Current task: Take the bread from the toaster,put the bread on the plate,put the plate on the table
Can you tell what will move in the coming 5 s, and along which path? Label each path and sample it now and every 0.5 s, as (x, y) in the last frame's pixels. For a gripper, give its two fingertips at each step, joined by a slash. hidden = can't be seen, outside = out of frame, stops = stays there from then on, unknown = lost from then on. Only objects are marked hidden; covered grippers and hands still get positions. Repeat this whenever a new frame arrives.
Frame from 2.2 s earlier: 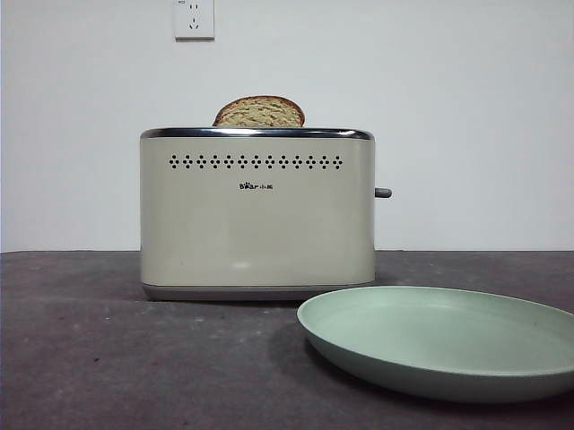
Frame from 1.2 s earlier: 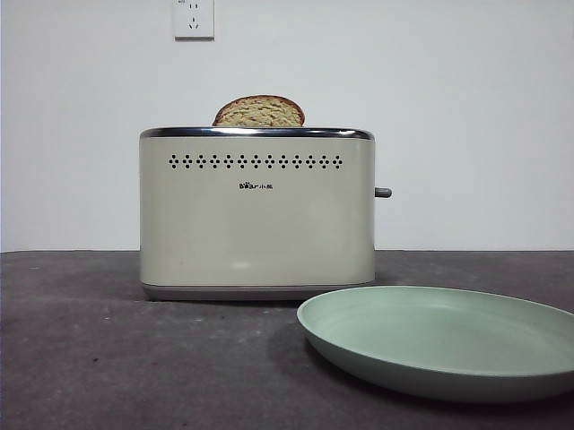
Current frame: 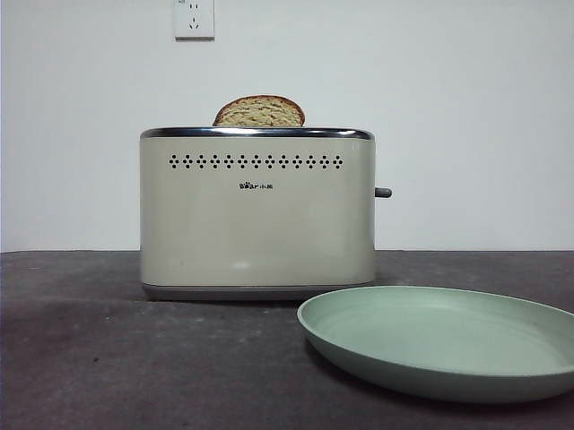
slice of bread: (259, 150) (259, 150) (259, 150) (259, 150) (259, 150) (260, 150) (261, 142) (260, 98) hidden hidden (79, 4)
left gripper: outside outside (63, 18)/(78, 0) (153, 24)/(178, 4) (210, 61)/(239, 34) (236, 106)/(260, 96) (250, 113)/(261, 112) (243, 68)/(253, 67) outside outside outside
right gripper: outside outside outside outside outside outside outside outside outside (532, 172)/(572, 186) (521, 211)/(570, 228)

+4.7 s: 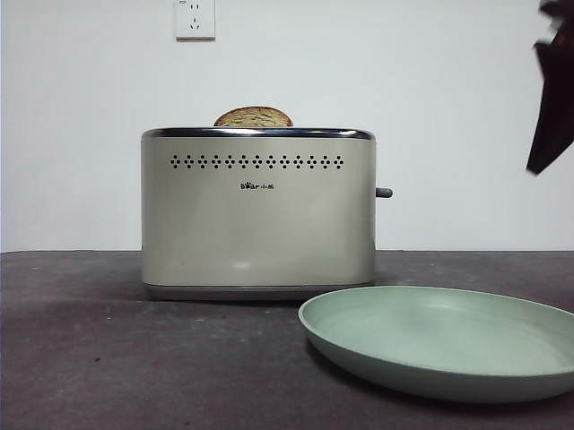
slice of bread: hidden (79, 4) (71, 7) (79, 4) (119, 3) (195, 88) (239, 185) (254, 220) (254, 288) (253, 341) (257, 348)
light green plate: (450, 342) (450, 342) (450, 342) (425, 334) (361, 292) (275, 232) (249, 225) (255, 235) (254, 292) (254, 346) (257, 356)
left gripper: outside outside outside outside outside (196, 97)/(207, 81) (213, 137)/(229, 97) (221, 114)/(247, 63) outside outside outside
right gripper: (532, 172)/(572, 186) (511, 246)/(566, 263) (511, 307)/(535, 313) (493, 304)/(505, 307) (445, 250)/(456, 253) (380, 199)/(390, 202) (361, 194)/(371, 197) (365, 199)/(375, 203) (361, 248)/(371, 251) (357, 301)/(379, 303) (371, 232)/(406, 246)

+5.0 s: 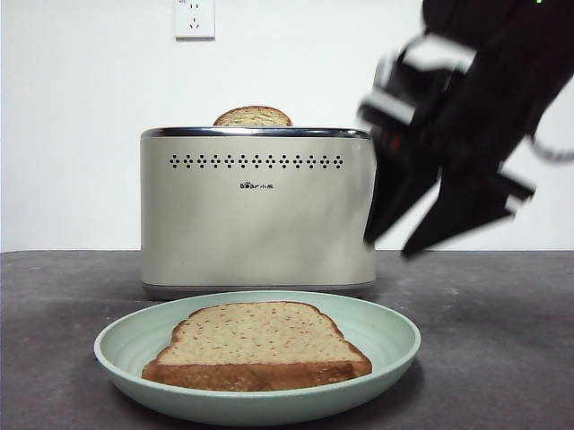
right gripper: (369, 243)/(404, 256) (435, 0)/(448, 19) outside outside outside outside outside outside outside outside outside

